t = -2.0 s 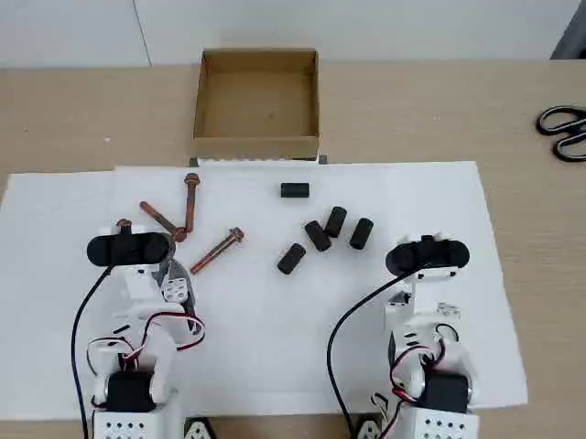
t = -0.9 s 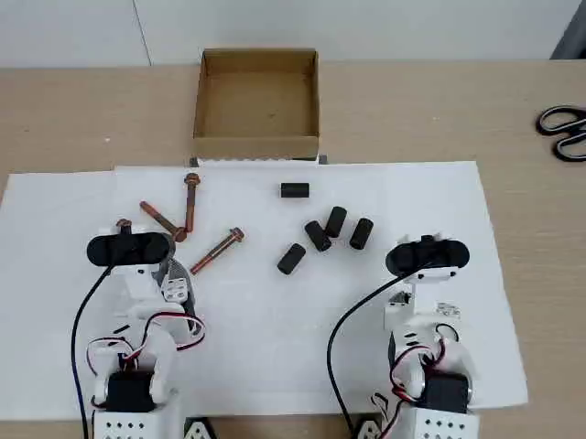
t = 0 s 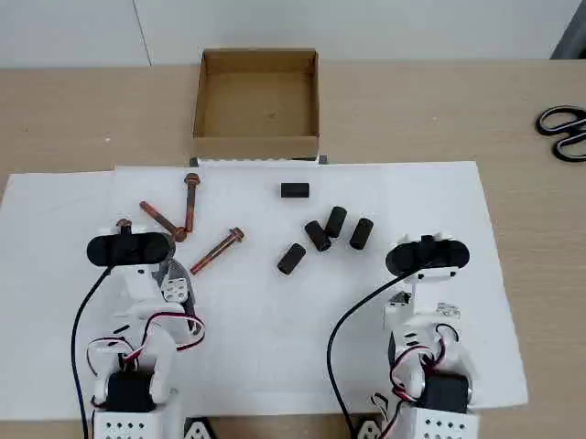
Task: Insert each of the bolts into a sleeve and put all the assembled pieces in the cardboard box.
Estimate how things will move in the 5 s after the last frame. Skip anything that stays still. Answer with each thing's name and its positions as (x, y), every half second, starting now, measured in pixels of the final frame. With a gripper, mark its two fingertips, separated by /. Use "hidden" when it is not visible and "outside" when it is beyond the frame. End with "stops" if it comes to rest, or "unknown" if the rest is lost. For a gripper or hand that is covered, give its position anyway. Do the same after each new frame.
left gripper: (153, 243)/(160, 242) (153, 243)/(160, 242) (153, 245)/(160, 245) (154, 250)/(161, 249) (146, 249)/(153, 250) (121, 223)/(129, 224) (124, 219)/(132, 219) (166, 235)/(174, 236) (176, 242)/(183, 243) stops
right gripper: (402, 259)/(409, 258) (402, 259)/(409, 258) (402, 259)/(409, 258) (402, 259)/(409, 258) (401, 260)/(408, 259) (397, 263)/(405, 261) (398, 249)/(406, 248) (360, 216)/(370, 218) (344, 223)/(365, 227) (345, 226)/(372, 232) (347, 228)/(376, 235)

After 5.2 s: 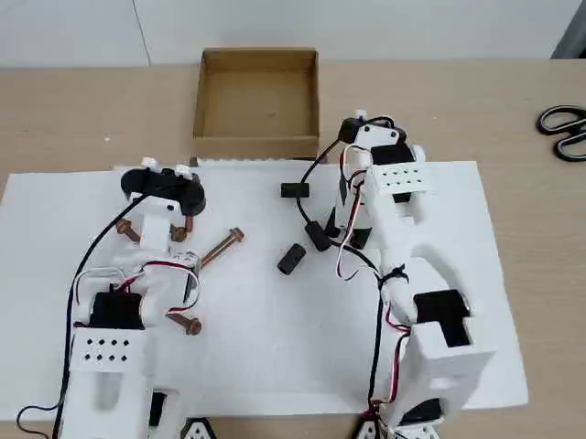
black cylindrical sleeve: (362, 233) (364, 233) (382, 217) (430, 226) (461, 271) (461, 285) (461, 284) (461, 283) hidden hidden (343, 269)
rusty flange bolt: (218, 251) (218, 251) (218, 251) (218, 251) (218, 251) (218, 251) (218, 252) (219, 252) (231, 227) (246, 220) (241, 221)
left gripper: (177, 244)/(184, 246) (177, 244)/(184, 246) (170, 228)/(177, 230) (177, 214)/(186, 219) (206, 230)/(219, 243) (213, 233)/(230, 249) (217, 237)/(230, 249) (222, 241)/(230, 249) (233, 214)/(243, 221) (244, 199)/(255, 202) (233, 194)/(246, 194)
right gripper: (349, 230)/(377, 237) (355, 231)/(374, 237) (372, 215)/(392, 220) (421, 222)/(441, 229) (451, 266)/(472, 275) (451, 281)/(472, 290) (451, 279)/(472, 288) (451, 278)/(472, 287) (441, 267)/(463, 272) (379, 267)/(400, 262) (334, 276)/(354, 266)

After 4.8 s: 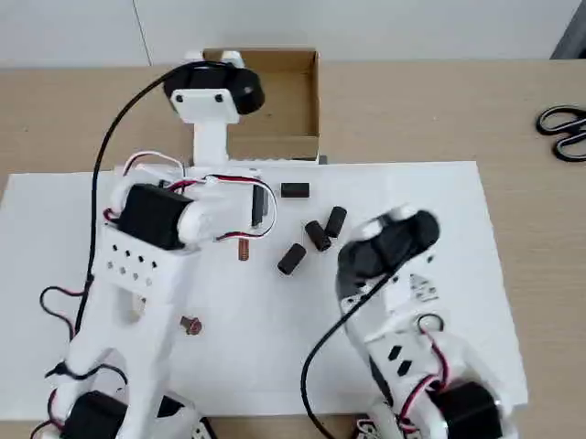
black cylindrical sleeve: (353, 261) (326, 279) (295, 286) (284, 287) (274, 288) (270, 288) (272, 286) (273, 284) (266, 283) (279, 279) (298, 275)
rusty flange bolt: (244, 219) (236, 227) (231, 245) (235, 244) (240, 243) (246, 251) (258, 262) (269, 273) (270, 286) (284, 284) (303, 281)
left gripper: (238, 191)/(249, 192) (225, 203)/(239, 201) (210, 228)/(226, 219) (214, 228)/(232, 219) (218, 228)/(238, 219) (226, 235)/(246, 228) (236, 247)/(256, 241) (247, 258)/(266, 253) (245, 270)/(267, 271) (234, 263)/(285, 276) (220, 247)/(230, 251)
right gripper: (343, 267)/(363, 258) (317, 287)/(337, 275) (286, 295)/(305, 279) (276, 296)/(294, 280) (266, 297)/(284, 280) (262, 297)/(280, 280) (264, 295)/(282, 278) (266, 293)/(283, 276) (260, 292)/(277, 275) (273, 289)/(289, 272) (289, 284)/(308, 269)

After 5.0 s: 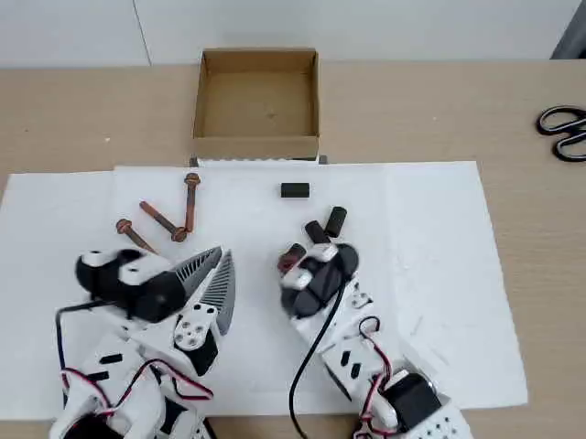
black cylindrical sleeve: (298, 275) (331, 258) (291, 150) (275, 85) (293, 88) (299, 101) (300, 107) stops
rusty flange bolt: (303, 281) (333, 263) (294, 157) (277, 92) (295, 95) (301, 108) (302, 113) stops
left gripper: (220, 247)/(230, 251) (189, 247)/(196, 248) (193, 251)/(201, 252) stops
right gripper: (289, 284)/(308, 269) (320, 263)/(342, 252) (282, 155)/(302, 146) (266, 89)/(285, 81) (285, 91)/(303, 85) (289, 97)/(314, 90) (296, 121)/(323, 117) (306, 158)/(331, 158) (313, 184)/(338, 188) (317, 197)/(342, 202) (320, 210)/(347, 216)

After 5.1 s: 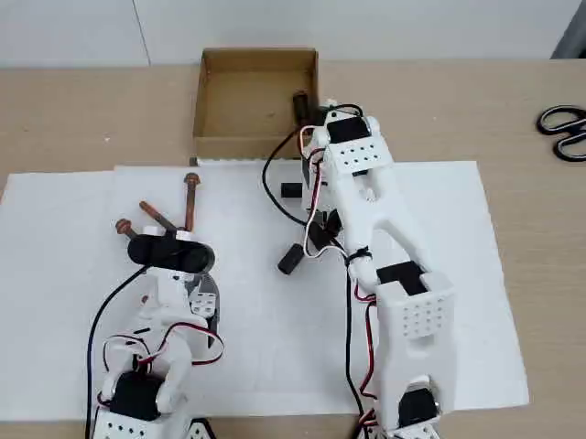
black cylindrical sleeve: (336, 221) (336, 221) (336, 222) (331, 213) (378, 182) (437, 234) hidden hidden hidden hidden hidden
left gripper: (193, 251)/(201, 252) (193, 251)/(201, 252) (193, 251)/(201, 252) (193, 251)/(201, 252) (178, 241)/(186, 241) (143, 201)/(152, 198) (123, 212)/(136, 203) (111, 231)/(127, 218) (115, 234)/(133, 219) (120, 236)/(138, 222) (123, 237)/(136, 225)
right gripper: (320, 213)/(348, 219) (321, 215)/(348, 220) (327, 220)/(346, 226) (322, 210)/(342, 216) (368, 178)/(388, 186) (428, 228)/(447, 240) (453, 266)/(472, 280) (465, 296)/(485, 310) (462, 301)/(481, 316) stops

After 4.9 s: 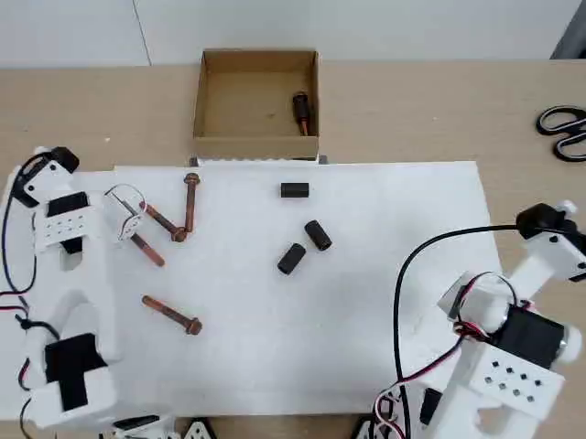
black cylindrical sleeve: hidden hidden hidden hidden hidden (341, 294) (294, 300) (266, 304) (263, 301) (261, 298) (268, 292)
rusty flange bolt: (140, 242) (138, 242) (131, 227) (132, 219) (145, 220) (154, 234) (179, 253) (213, 261) (221, 259) (228, 256) (229, 246)
left gripper: (122, 237)/(136, 224) (125, 238)/(134, 230) (119, 222)/(127, 215) (120, 211)/(131, 205) (134, 205)/(149, 202) (144, 216)/(163, 212) (164, 233)/(184, 228) (194, 241)/(212, 234) (202, 239)/(219, 231) (208, 236)/(226, 228) (208, 228)/(225, 219)
right gripper: (460, 305)/(479, 320) (460, 305)/(479, 320) (464, 301)/(483, 316) (443, 297)/(463, 307) (384, 292)/(406, 292) (330, 301)/(352, 291) (285, 309)/(303, 293) (259, 314)/(276, 296) (256, 311)/(273, 294) (254, 308)/(271, 291) (260, 302)/(278, 284)

